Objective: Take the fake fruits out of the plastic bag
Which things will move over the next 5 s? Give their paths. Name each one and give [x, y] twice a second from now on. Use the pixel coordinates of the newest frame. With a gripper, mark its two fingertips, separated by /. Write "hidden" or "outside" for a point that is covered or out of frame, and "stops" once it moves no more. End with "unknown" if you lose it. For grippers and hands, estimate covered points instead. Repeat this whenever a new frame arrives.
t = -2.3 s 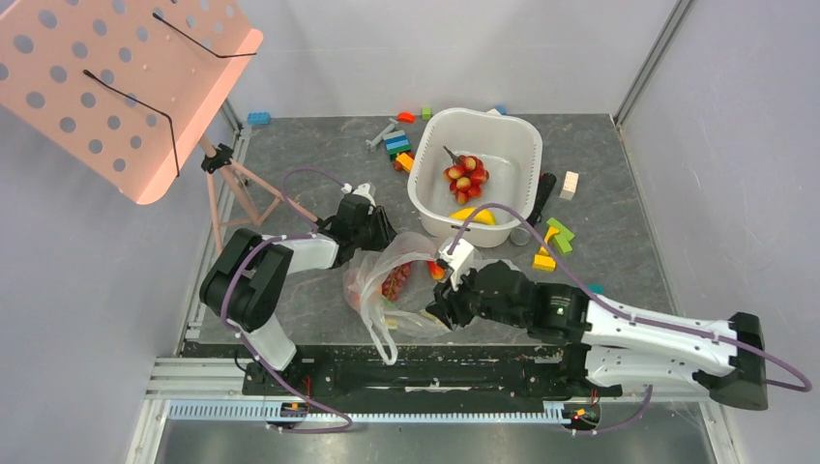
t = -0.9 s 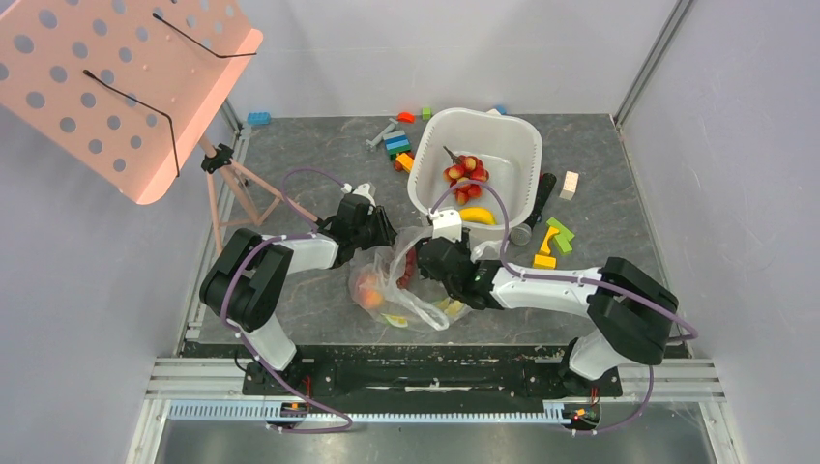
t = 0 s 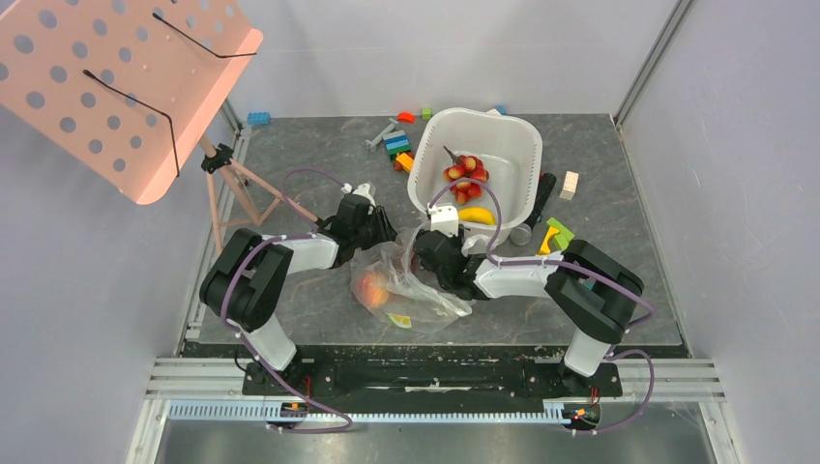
clear plastic bag: [415, 278] [422, 278] [430, 283] [441, 291] [441, 301] [442, 303] [443, 302] stops
red fake pear: hidden hidden [433, 267] [442, 276] [446, 297] [447, 300] [447, 298] [446, 297] [445, 297] [443, 295] [448, 279]
orange fake peach: [373, 290] [374, 292] [370, 298] [378, 303] stops
dark red fake grapes: [413, 263] [410, 267] [406, 275] [413, 290] stops
robot's right gripper: [426, 248]/[448, 245] [433, 252]/[452, 248] [432, 270]/[449, 262] [440, 284]/[455, 272] [450, 312]/[464, 300] [440, 318]/[460, 296] [434, 316]/[455, 292] [435, 318]/[456, 293] [437, 314]/[455, 293] [438, 304]/[453, 288] [445, 301]/[459, 283]

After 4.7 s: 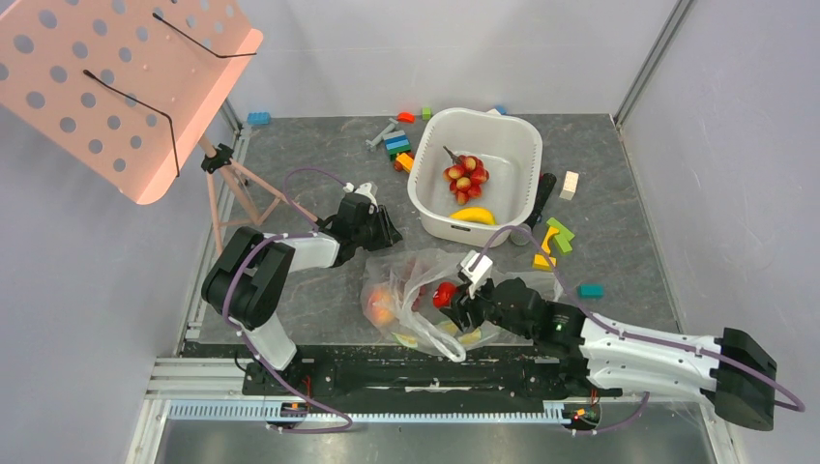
red fake pear: [445, 296] [450, 270] [453, 232] [447, 177] hidden hidden [499, 176] stops
robot's right gripper: [441, 307]/[455, 289] [450, 296]/[464, 277] [441, 244]/[459, 223] [462, 172]/[485, 162] [486, 157]/[506, 152] [485, 166]/[508, 161] [487, 164]/[517, 157] [500, 182]/[531, 176] [484, 248]/[496, 239] [471, 293]/[475, 287] [455, 311]/[460, 306]

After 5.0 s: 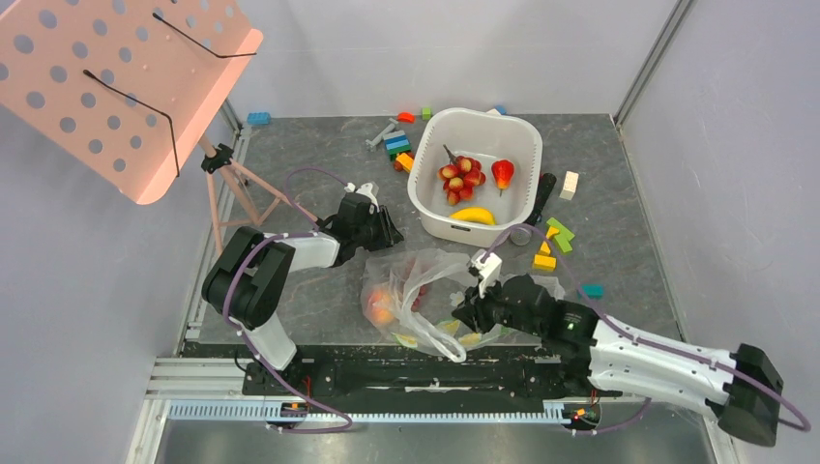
clear plastic bag: [454, 302] [449, 303] [445, 304] [437, 303] [430, 301] [424, 301] [419, 300] [419, 299] [425, 299] stops
orange fake peach: [381, 305] [381, 305] [381, 305] [377, 303] [372, 301] [367, 299] stops
dark red fake grapes: [418, 291] [418, 291] [418, 291] [413, 288] [407, 284] [403, 282] [399, 281] [398, 282] [398, 285] stops
robot's right gripper: [452, 312]/[457, 307] [438, 303]/[447, 298] [418, 300]/[442, 288] [403, 296]/[434, 282] [395, 295]/[426, 281] [389, 294]/[419, 281] [383, 295]/[412, 282] [394, 288]/[408, 282] [420, 291]/[425, 288] [427, 302]/[431, 299] [435, 305]/[439, 301]

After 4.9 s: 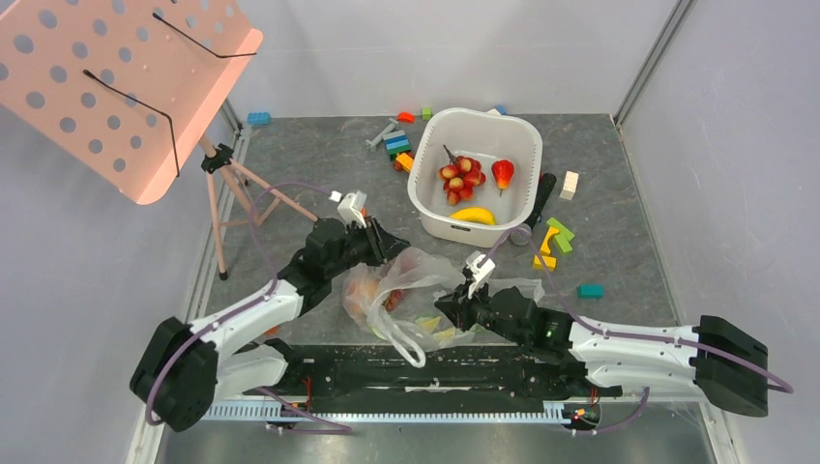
orange fake peach: [363, 296] [363, 295] [364, 294] [368, 292] [372, 291] [380, 292] [386, 292] [389, 292] [387, 289] [386, 290] [392, 290]
robot's left gripper: [402, 241]/[407, 241] [345, 256]/[364, 248] [330, 279]/[347, 272] [334, 285]/[344, 280] [345, 288]/[351, 286] [360, 289]/[364, 288] [369, 294]/[371, 294] [366, 286]/[366, 286] [358, 282]/[360, 282] [362, 284]/[364, 283] [368, 283]/[370, 283]
robot's right gripper: [435, 303]/[437, 300] [426, 305]/[434, 299] [403, 298]/[416, 290] [389, 303]/[409, 289] [374, 313]/[399, 292] [369, 312]/[394, 292] [371, 301]/[398, 282] [378, 300]/[405, 279] [403, 299]/[432, 280] [395, 295]/[425, 278] [383, 295]/[412, 278]

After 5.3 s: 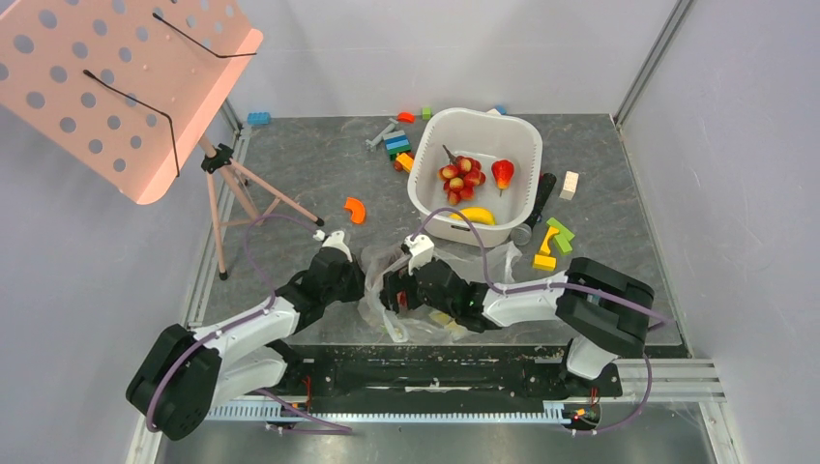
clear plastic bag: [432, 294] [429, 291] [443, 290] [450, 290] stops
orange fake peach: [396, 291] [400, 291] [415, 291] [426, 287] [437, 283] [450, 278] [455, 278] [461, 261] [468, 242] [475, 217] [481, 185]
dark red fake grapes: [404, 290] hidden hidden [425, 291] stops
robot's left gripper: [371, 284]/[372, 284] [373, 286]/[374, 285] [372, 283]/[373, 283] [363, 284]/[378, 282] [357, 278]/[374, 275] [369, 275]/[390, 268] [388, 273]/[405, 269] [396, 271]/[396, 271] [391, 272]/[391, 272] [385, 276]/[385, 276] [382, 280]/[382, 280]
robot's right gripper: [378, 295]/[406, 278] [374, 292]/[398, 276] [391, 296]/[414, 280] [412, 291]/[435, 275] [425, 290]/[449, 274] [441, 284]/[466, 269] [444, 284]/[469, 269] [453, 277]/[479, 262] [458, 261]/[485, 245] [452, 216]/[486, 200] [467, 167]/[501, 156]

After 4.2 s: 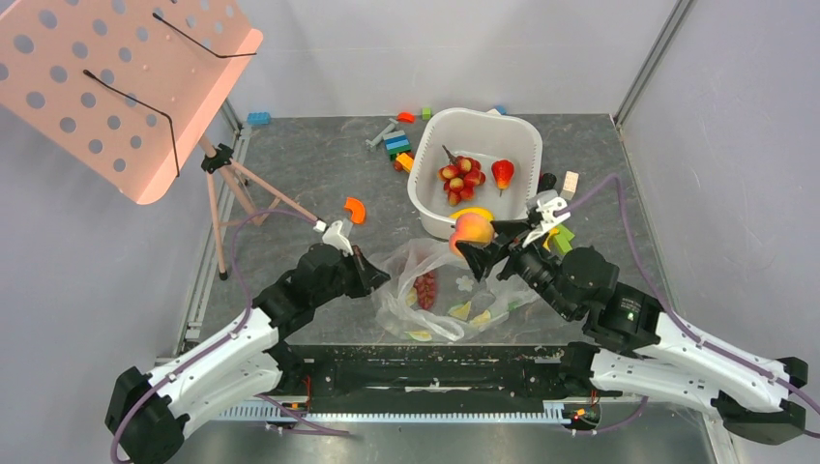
clear plastic bag: [454, 291] [453, 292] [453, 293] [451, 294] [451, 294] [449, 295] [446, 297] [443, 299] [440, 300] [434, 303] [429, 306]
orange fake peach: [471, 233] [478, 202] [484, 170] [490, 164] [495, 181] [500, 184] stops
robot's left gripper: [388, 275]/[388, 275] [383, 280]/[383, 280] [382, 281]/[382, 281] [379, 283]/[379, 283] [378, 285]/[378, 285] [379, 284]/[379, 284] [380, 291]/[380, 291] [384, 302]/[384, 302] [379, 296]/[379, 296] [376, 297]/[376, 297] [378, 290]/[378, 290]
robot's right gripper: [457, 240]/[487, 223] [456, 187]/[492, 174] [473, 152]/[504, 144] [480, 154]/[508, 149] [474, 160]/[507, 152] [487, 150]/[524, 141] [454, 238]/[470, 223] [451, 295]/[457, 288] [439, 336]/[444, 328] [447, 358]/[452, 351] [427, 367]/[433, 359]

